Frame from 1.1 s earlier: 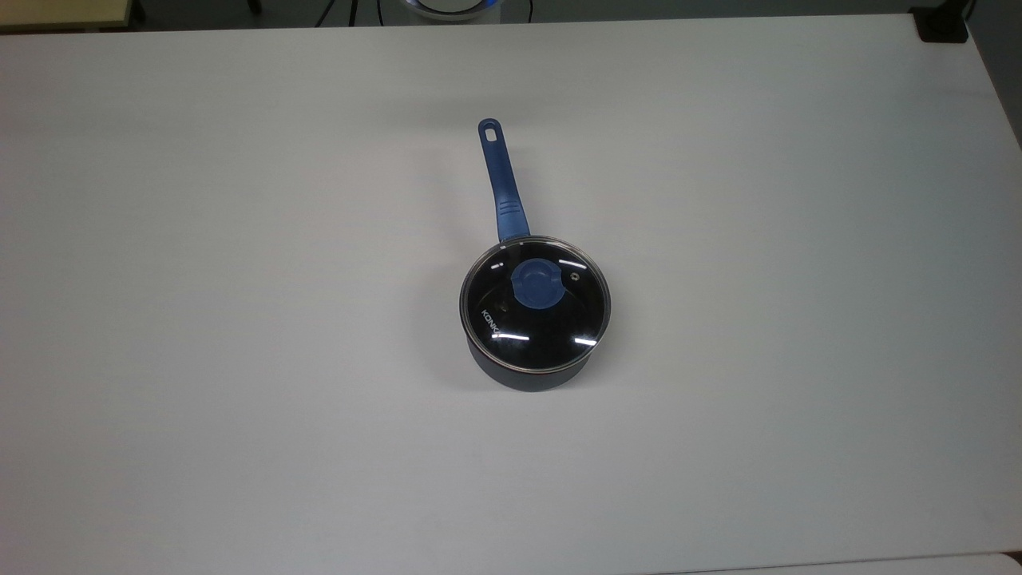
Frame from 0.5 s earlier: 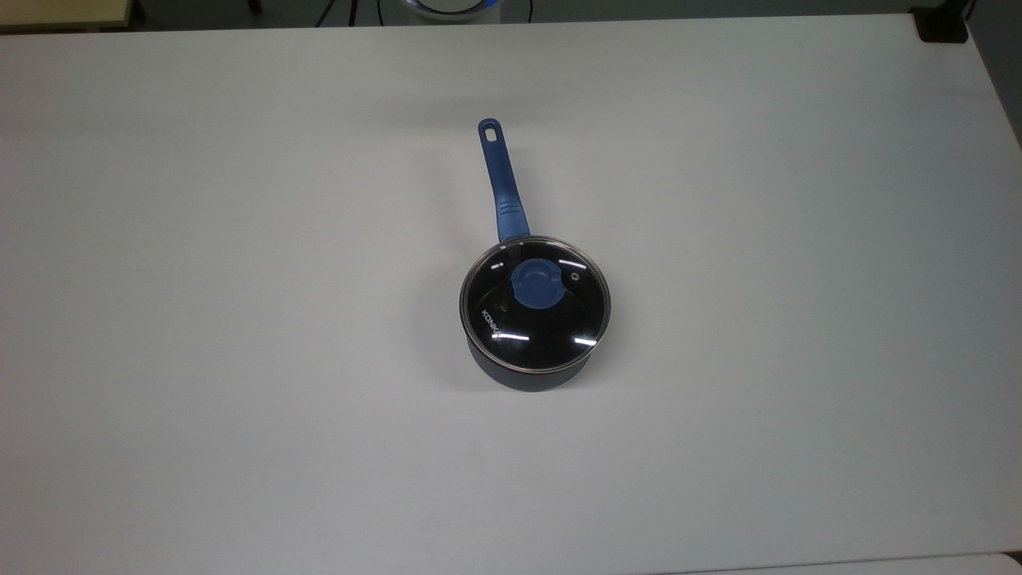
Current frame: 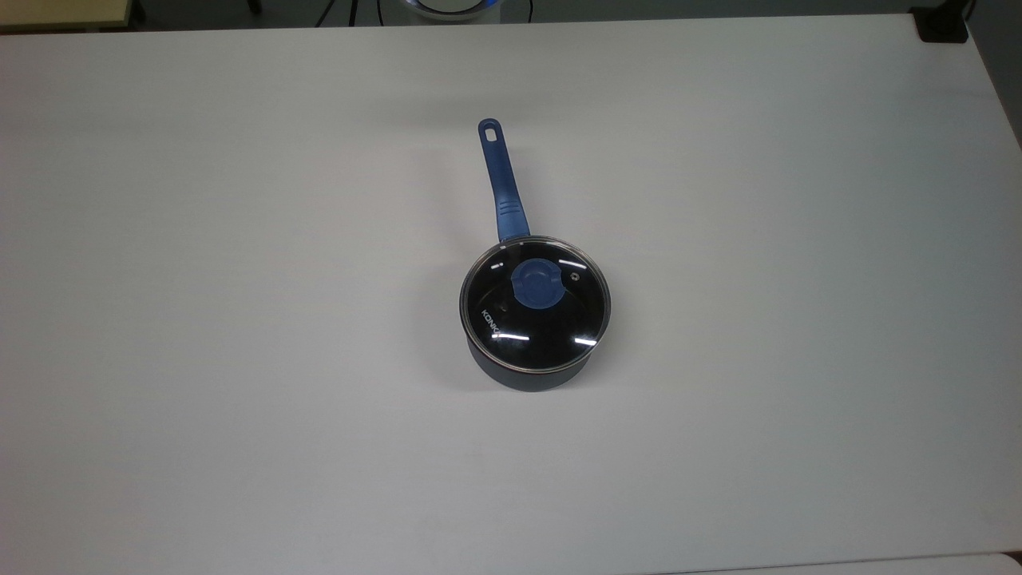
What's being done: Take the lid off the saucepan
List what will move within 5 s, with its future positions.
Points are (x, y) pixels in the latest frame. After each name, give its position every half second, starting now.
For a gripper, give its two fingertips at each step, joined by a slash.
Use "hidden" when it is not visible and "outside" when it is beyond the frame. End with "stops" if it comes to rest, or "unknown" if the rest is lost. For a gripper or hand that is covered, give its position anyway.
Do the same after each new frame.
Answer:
glass lid with blue knob: (535, 303) (535, 303) (535, 303) (535, 303) (535, 303) (535, 303) (535, 303) (535, 303) (541, 304) (549, 304) (526, 283)
gripper: outside outside outside outside (304, 37)/(395, 35) (398, 157)/(488, 168) (465, 243)/(550, 253) (502, 277)/(582, 283) (507, 286)/(582, 292) (532, 293)/(578, 297) (536, 290)/(575, 294)

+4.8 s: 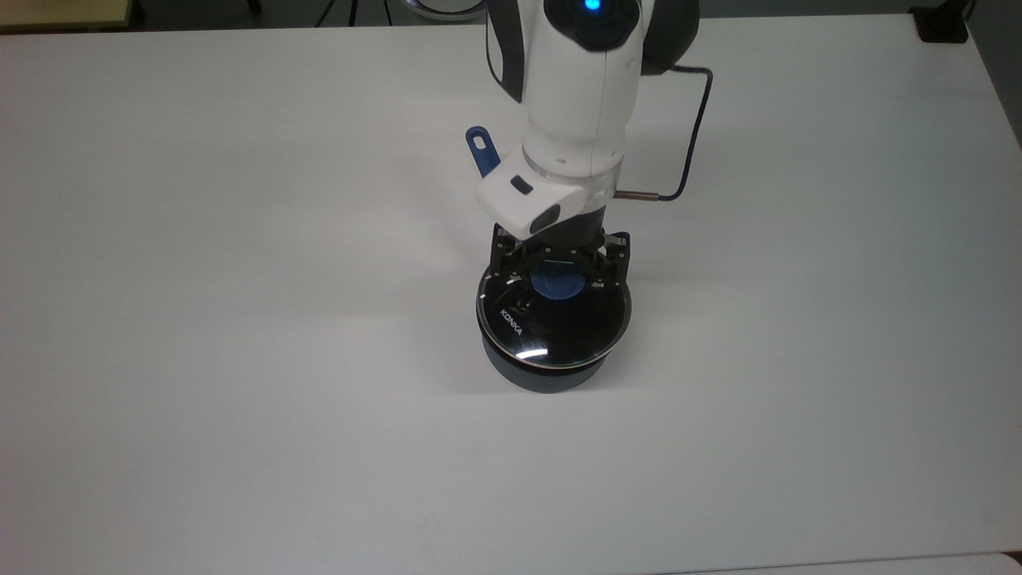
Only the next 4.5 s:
glass lid with blue knob: (554, 303) (486, 254) (394, 200) (299, 150) (315, 174) (322, 199) (327, 206) stops
gripper: (537, 295)/(574, 298) (505, 268)/(545, 272) (367, 186)/(409, 186) (277, 143)/(316, 139) (296, 171)/(331, 166) (306, 195)/(338, 189) (306, 202)/(341, 195) (271, 187)/(341, 177) (256, 17)/(345, 30) outside

